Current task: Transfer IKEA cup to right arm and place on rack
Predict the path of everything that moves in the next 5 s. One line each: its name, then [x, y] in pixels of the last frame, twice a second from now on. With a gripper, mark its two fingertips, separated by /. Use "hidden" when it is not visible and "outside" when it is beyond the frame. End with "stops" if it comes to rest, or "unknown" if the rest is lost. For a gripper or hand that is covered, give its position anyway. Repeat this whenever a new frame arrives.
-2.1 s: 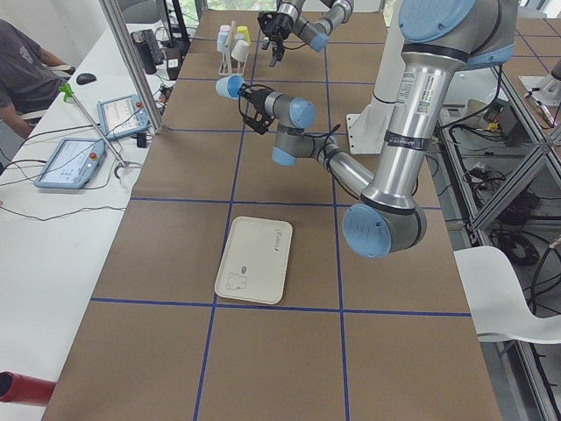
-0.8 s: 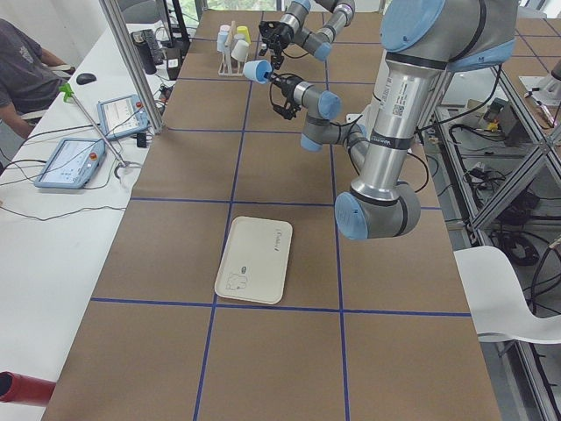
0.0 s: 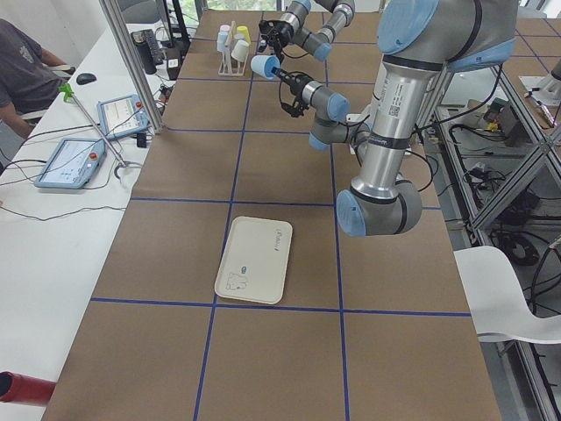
light blue cup: [265, 67] [266, 67] [267, 67] [267, 66] [268, 65] [270, 64] [272, 63] [272, 62] [270, 61] [257, 58] [242, 54]
robot's left gripper: [275, 71]/[275, 71] [276, 70]/[275, 70] [275, 72]/[275, 71] [275, 71]/[275, 70] [276, 70]/[276, 70] [277, 69]/[277, 69] [280, 67]/[279, 67] [281, 67]/[279, 66] [286, 73]/[276, 62] stops
robot's right gripper: [260, 53]/[267, 71] [259, 54]/[267, 72] [260, 55]/[267, 73] [261, 56]/[268, 74] [261, 56]/[268, 74] [261, 56]/[268, 74] [261, 57]/[268, 75] [260, 60]/[266, 73] [259, 60]/[265, 73] [248, 53]/[253, 67] [232, 51]/[235, 62]

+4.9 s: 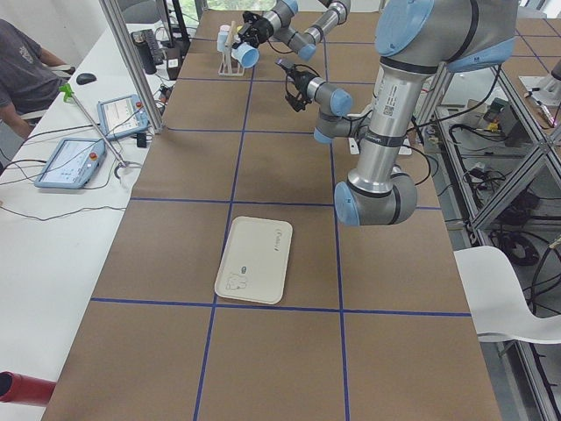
light blue cup: [245, 55] [227, 49] [216, 41] [208, 33] [206, 29] [206, 30] [206, 32] [207, 34] [209, 34] [211, 35] [214, 36]
robot's left gripper: [286, 75]/[277, 61] [281, 85]/[276, 65] [268, 98]/[263, 75] [261, 109]/[256, 87] [252, 122]/[249, 102] [241, 141]/[242, 124] [240, 169]/[245, 150] [239, 190]/[246, 169] stops
robot's right gripper: [234, 50]/[239, 63] [217, 45]/[220, 53] [203, 36]/[208, 39] [199, 31]/[204, 28] [195, 27]/[200, 21] [195, 26]/[200, 20] [194, 26]/[199, 20] [196, 34]/[201, 27] [202, 35]/[206, 28] [204, 37]/[207, 29] [206, 40]/[210, 32]

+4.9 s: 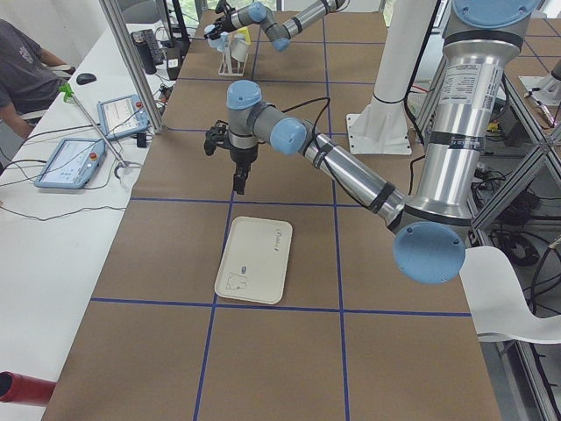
light blue cup: [213, 35] [216, 39] [218, 45] [219, 48] stops
robot's left gripper: [241, 193]/[247, 172] [242, 194]/[248, 173] [242, 194]/[248, 172] [242, 194]/[248, 172] [242, 193]/[248, 172] [235, 198]/[243, 175] [229, 218]/[241, 195] [233, 234]/[244, 210] [239, 243]/[246, 217] [239, 257]/[243, 229] [243, 280]/[248, 252]
robot's right gripper: [206, 39]/[209, 32] [209, 42]/[212, 34] [210, 43]/[213, 35] [211, 44]/[215, 33] [209, 38]/[212, 27] [208, 18]/[211, 8] [224, 6]/outside [246, 0]/outside outside [267, 3]/outside [275, 6]/outside

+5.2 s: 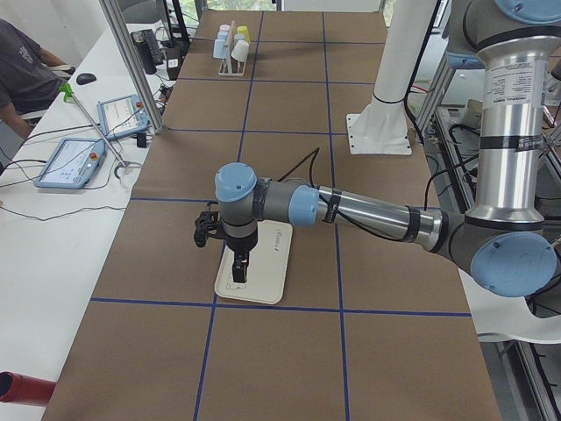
robot's left gripper: [243, 291]/[251, 262] [247, 314]/[257, 283] stops

